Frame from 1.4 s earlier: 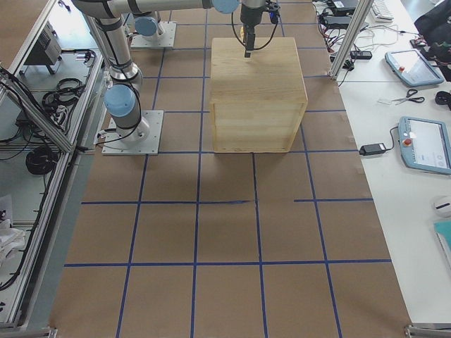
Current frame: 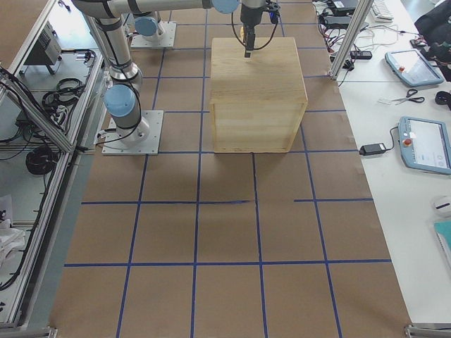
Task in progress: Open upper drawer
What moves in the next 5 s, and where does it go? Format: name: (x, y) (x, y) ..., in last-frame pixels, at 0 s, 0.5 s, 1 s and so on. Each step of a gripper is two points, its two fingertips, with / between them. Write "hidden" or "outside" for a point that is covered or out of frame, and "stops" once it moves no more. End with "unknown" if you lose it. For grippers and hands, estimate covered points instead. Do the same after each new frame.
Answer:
robot's left gripper: outside outside outside outside outside/(254, 4) (254, 13)/(254, 19) (255, 28)/(255, 33) (254, 38)/(254, 44) (255, 42)/(256, 47) stops

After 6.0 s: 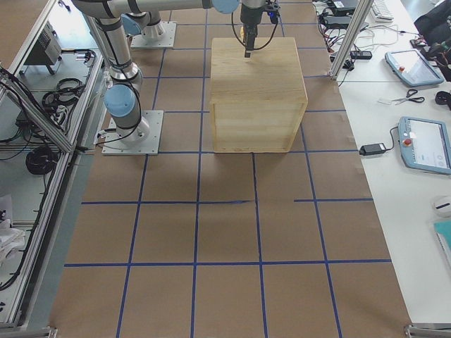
robot's left gripper: (256, 45)/(256, 51) (257, 46)/(256, 52) (258, 42)/(258, 49) (260, 39)/(260, 46) (261, 35)/(262, 42) (259, 33)/(260, 41) (259, 29)/(259, 36) (260, 26)/(260, 33) (259, 29)/(260, 36) stops

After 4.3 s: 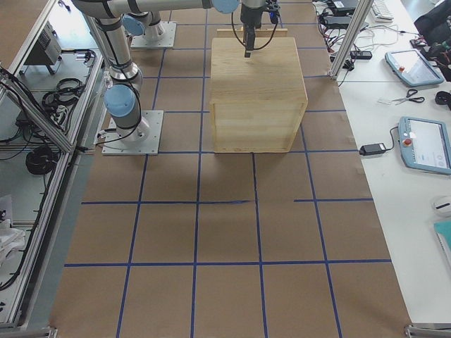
robot's left gripper: (259, 30)/(260, 37) (259, 31)/(260, 37) (259, 32)/(259, 38) (259, 33)/(259, 40) (260, 31)/(261, 38) (261, 28)/(261, 36) (261, 27)/(261, 35) (262, 25)/(261, 34) (263, 23)/(262, 32) (261, 19)/(260, 28) (256, 4)/(256, 13)

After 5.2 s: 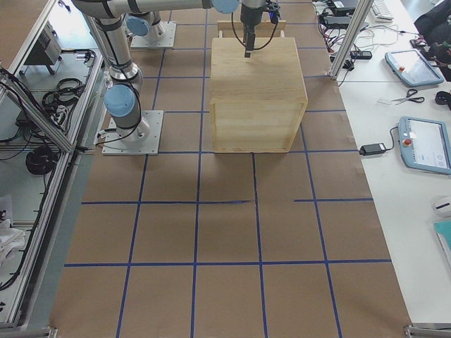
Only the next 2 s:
robot's left gripper: outside/(256, 2) outside outside stops

